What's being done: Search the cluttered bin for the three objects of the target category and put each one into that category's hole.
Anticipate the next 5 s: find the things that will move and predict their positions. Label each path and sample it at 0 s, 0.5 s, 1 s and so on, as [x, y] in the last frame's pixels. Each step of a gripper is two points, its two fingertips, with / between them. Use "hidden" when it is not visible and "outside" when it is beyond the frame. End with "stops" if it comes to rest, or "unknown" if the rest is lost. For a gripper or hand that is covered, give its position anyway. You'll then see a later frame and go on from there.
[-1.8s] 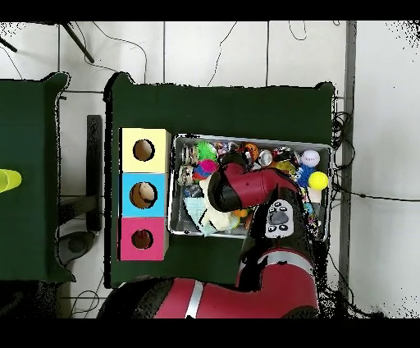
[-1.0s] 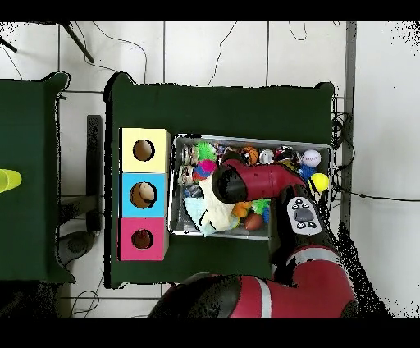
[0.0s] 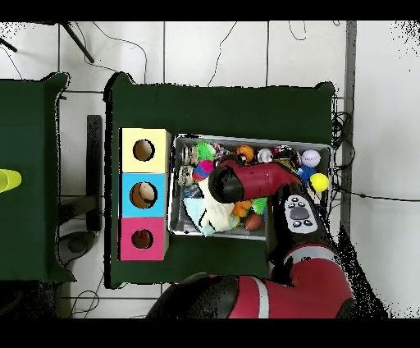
polka-dot cloth: [224, 158] [223, 159] [223, 162] [227, 169] [233, 180] [227, 192] [213, 196] [212, 190] [225, 184] stops
small orange basketball: [245, 154] [243, 154] [243, 154] [241, 155] [238, 155] [234, 154] stops
long orange toy brick: [242, 206] [242, 206] [241, 207] hidden [253, 201] stops
gripper: [233, 155]/[233, 155] [232, 159]/[232, 159] [235, 165]/[235, 165] [240, 193]/[240, 193] [245, 214]/[245, 214] [235, 221]/[235, 221] [224, 225]/[224, 225] [232, 211]/[232, 211] [240, 203]/[240, 203] [238, 204]/[238, 204] [224, 208]/[237, 203]

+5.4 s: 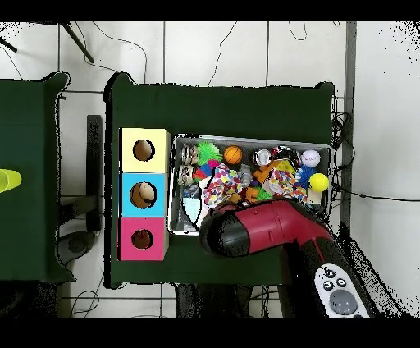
gripper: [225, 208]/[238, 203] [240, 209]/[253, 205] [255, 212]/[269, 209] [251, 214]/[267, 210] [228, 200]/[241, 193] [227, 204]/[239, 196] [234, 213]/[245, 205] [226, 213]/[236, 205] [226, 206]/[237, 198] [238, 204]/[249, 197] [243, 208]/[254, 201]

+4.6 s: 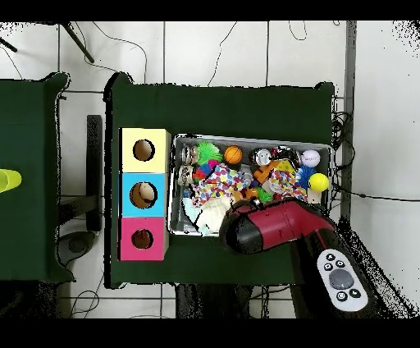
small tan plush animal: [237, 200] [237, 200] [235, 199] [238, 198] [247, 196] [248, 197] [236, 203] [198, 219] [166, 232] [154, 240] [151, 247]
gripper: [241, 206]/[252, 200] [241, 207]/[252, 201] [235, 204]/[246, 197] [243, 201]/[249, 198] [252, 200]/[252, 200] [253, 201]/[254, 201] [240, 213]/[240, 213] [203, 226]/[203, 226] [169, 238]/[169, 238] [159, 245]/[159, 245] [157, 253]/[157, 253]

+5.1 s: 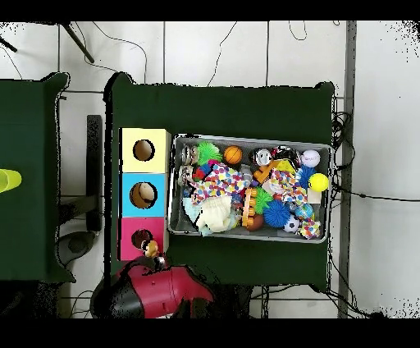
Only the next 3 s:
small tan plush animal: [151, 248] [153, 246] [148, 244] [140, 234] [141, 236] [143, 237] hidden
gripper: [157, 254]/[157, 254] [159, 251]/[159, 251] [155, 248]/[155, 248] [146, 239]/[147, 239] [149, 240]/[149, 240] [152, 237]/[152, 237] [154, 230]/[154, 230]

